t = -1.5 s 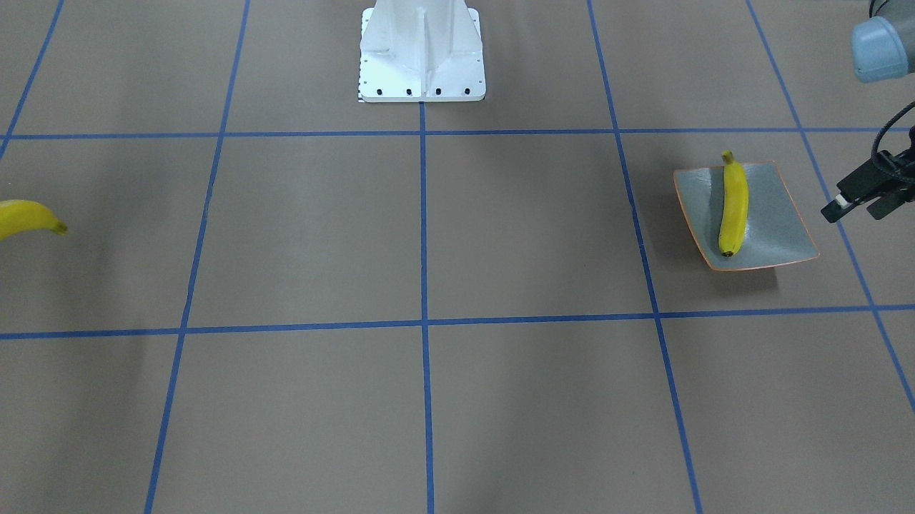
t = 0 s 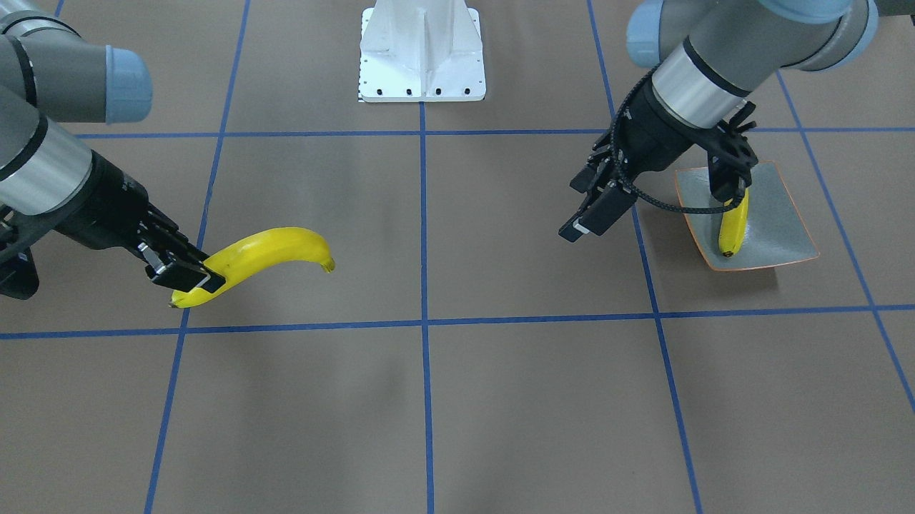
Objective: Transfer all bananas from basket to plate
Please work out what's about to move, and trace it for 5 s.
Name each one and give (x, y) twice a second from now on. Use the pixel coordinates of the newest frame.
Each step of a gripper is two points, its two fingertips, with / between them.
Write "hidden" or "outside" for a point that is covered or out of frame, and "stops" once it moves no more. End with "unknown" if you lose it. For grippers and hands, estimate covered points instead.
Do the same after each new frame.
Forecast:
curved yellow banana: (257, 256) (304, 250) (352, 245) (376, 238) (382, 228) (388, 219) (390, 214) (390, 209) (431, 186) (496, 152) (597, 141)
robot's left gripper: (575, 191)/(565, 234) (499, 177)/(496, 224) (465, 178)/(463, 224) (438, 187)/(437, 233) (431, 194)/(433, 239) (430, 197)/(433, 242) (427, 198)/(429, 238) (424, 212)/(427, 231) (432, 207)/(434, 226) (506, 171)/(504, 185) (610, 145)/(600, 153)
robot's right gripper: (220, 287)/(209, 268) (294, 281)/(286, 262) (327, 270)/(320, 251) (342, 262)/(336, 243) (346, 249)/(342, 230) (349, 240)/(346, 221) (348, 237)/(346, 218) (351, 230)/(349, 210) (328, 233)/(326, 192) (278, 244)/(274, 207) (230, 261)/(212, 232)

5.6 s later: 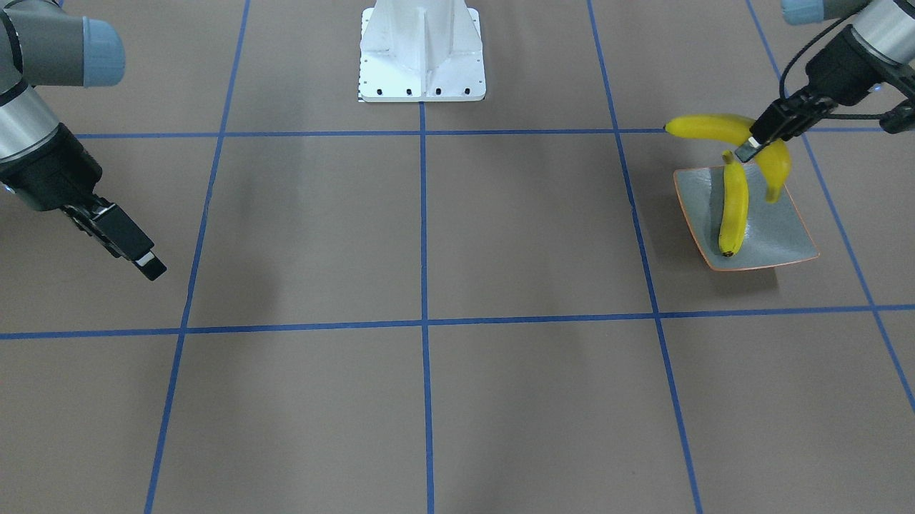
curved yellow banana: (735, 138) (786, 156) (832, 172) (812, 183) (799, 206) (792, 218) (780, 233) (768, 247) stops
robot's left gripper: (754, 156)/(740, 159) (827, 184)/(808, 184) (848, 192)/(825, 191) (815, 196)/(791, 194) (810, 216)/(786, 214) (803, 225)/(778, 223) (812, 225)/(765, 222) (814, 222)/(758, 218) (817, 220)/(760, 213) (802, 219)/(747, 222) (792, 216)/(738, 219)
robot's right gripper: (158, 276)/(126, 255) (134, 276)/(97, 257) (128, 275)/(91, 257) (127, 276)/(91, 257) (127, 277)/(90, 258) (126, 278)/(89, 258) (126, 278)/(89, 258) (122, 275)/(86, 255) (91, 274)/(54, 256) (39, 268)/outside outside

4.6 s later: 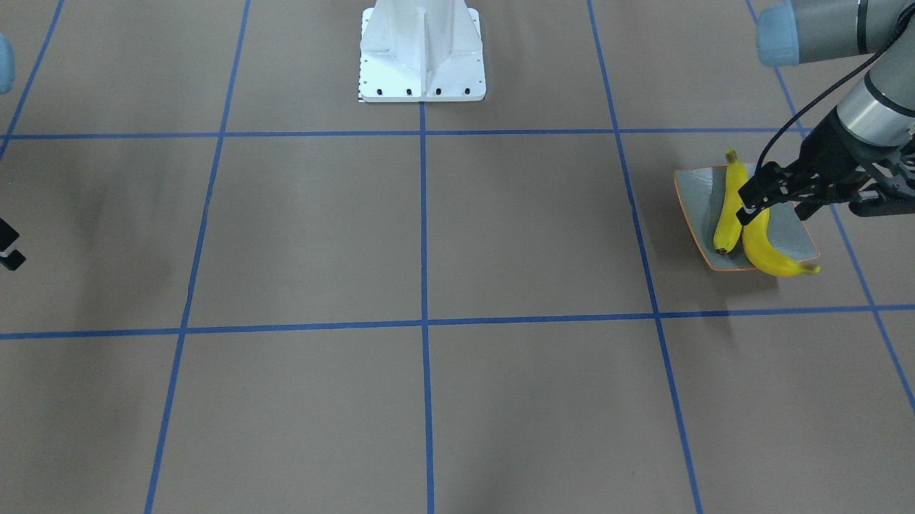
robot's left gripper: (797, 217)/(743, 220) (791, 215)/(737, 219) (790, 215)/(736, 218) (788, 215)/(735, 218) (778, 212)/(725, 216) stops
robot's right gripper: (21, 265)/outside outside outside outside outside outside outside outside outside outside outside

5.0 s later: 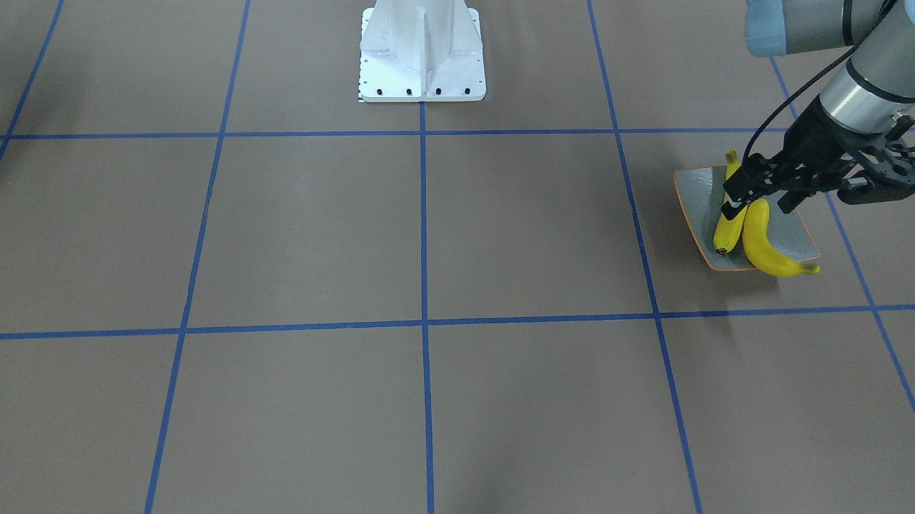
long yellow banana: hidden hidden hidden hidden (31, 300) (105, 268) (221, 219) (337, 169) (374, 165) (401, 165) (410, 162)
robot's left gripper: (780, 210)/(727, 215) (777, 212)/(725, 217) (775, 213)/(723, 218) (769, 217)/(717, 222) (716, 216)/(668, 225) (618, 211)/(576, 215) (542, 196)/(498, 191) (490, 161)/(450, 153) (448, 138)/(408, 131) (434, 145)/(393, 140) (419, 153)/(381, 147)
robot's right gripper: outside outside outside outside (60, 245)/(30, 245) (229, 209)/(203, 212) (303, 155)/(279, 164) (350, 122)/(326, 132) (392, 125)/(369, 135) (412, 120)/(390, 131) (422, 114)/(398, 125)

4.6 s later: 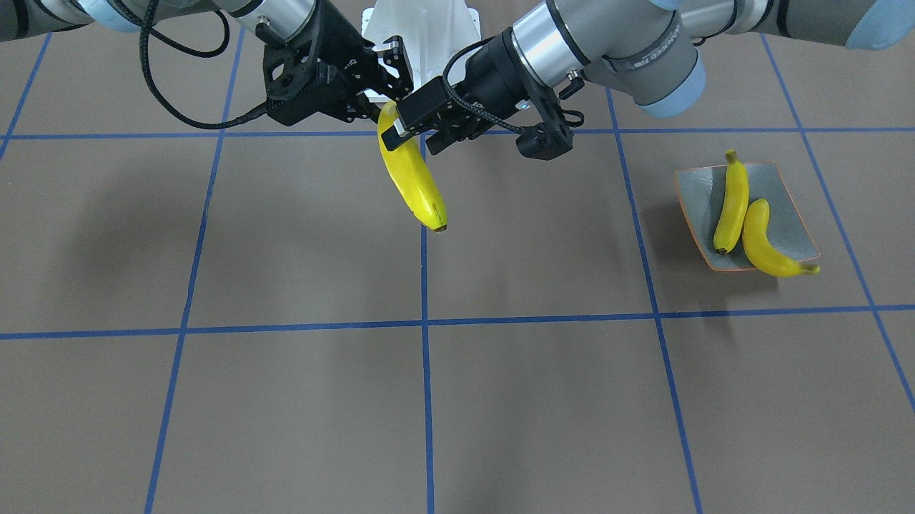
long yellow banana: (409, 166) (410, 161) (411, 156) (412, 151) (447, 154) (483, 157) (539, 164) (652, 186) (734, 202) (750, 204) (736, 191)
robot's left gripper: (430, 148)/(389, 142) (417, 154)/(381, 149) (416, 158)/(381, 154) (407, 157)/(379, 154) (401, 160)/(386, 159) (414, 162)/(399, 161) (529, 174)/(516, 171) (654, 192)/(641, 188) (730, 208)/(713, 204) (741, 202)/(721, 199) (739, 188)/(718, 187)
robot's right gripper: (417, 118)/(394, 129) (422, 111)/(398, 122) (421, 104)/(398, 115) (421, 101)/(398, 113) (425, 93)/(395, 109) (402, 76)/(347, 107) (333, 95)/(280, 121) (256, 142)/(204, 159) (219, 172)/(167, 184) (203, 182)/(152, 190) (196, 187)/(144, 193)

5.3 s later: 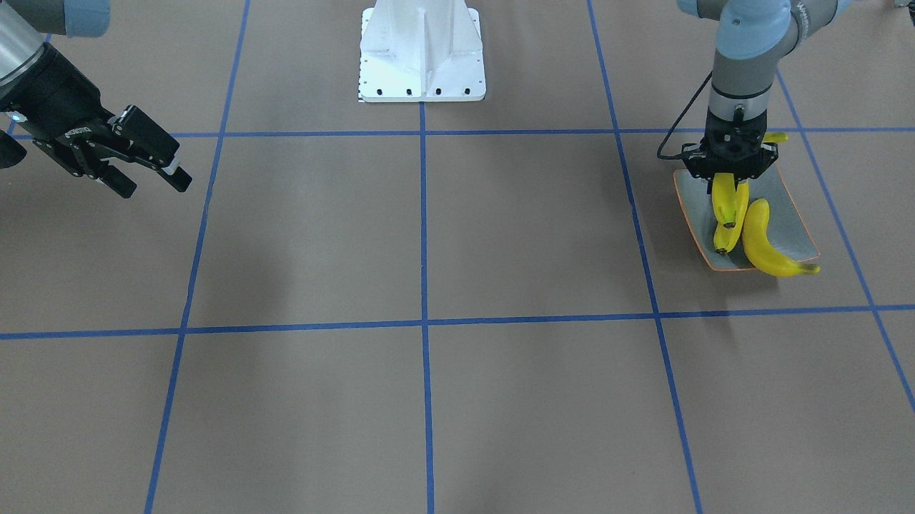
long yellow banana: (728, 183) (721, 195) (717, 202) stops
robot's left gripper: (732, 191)/(712, 191) (726, 204)/(706, 204) (726, 211)/(706, 210) (733, 211)/(698, 210) (738, 206)/(684, 202) (734, 205)/(676, 200) (697, 196)/(640, 192) (769, 192)/(705, 182) (814, 182)/(747, 170) (817, 176)/(752, 165) (817, 175)/(753, 163)
robot's right gripper: (187, 189)/(136, 194) (163, 193)/(112, 198) (157, 192)/(105, 197) (154, 191)/(102, 197) (154, 192)/(102, 198) (128, 194)/(77, 198) (28, 203)/outside outside outside outside outside

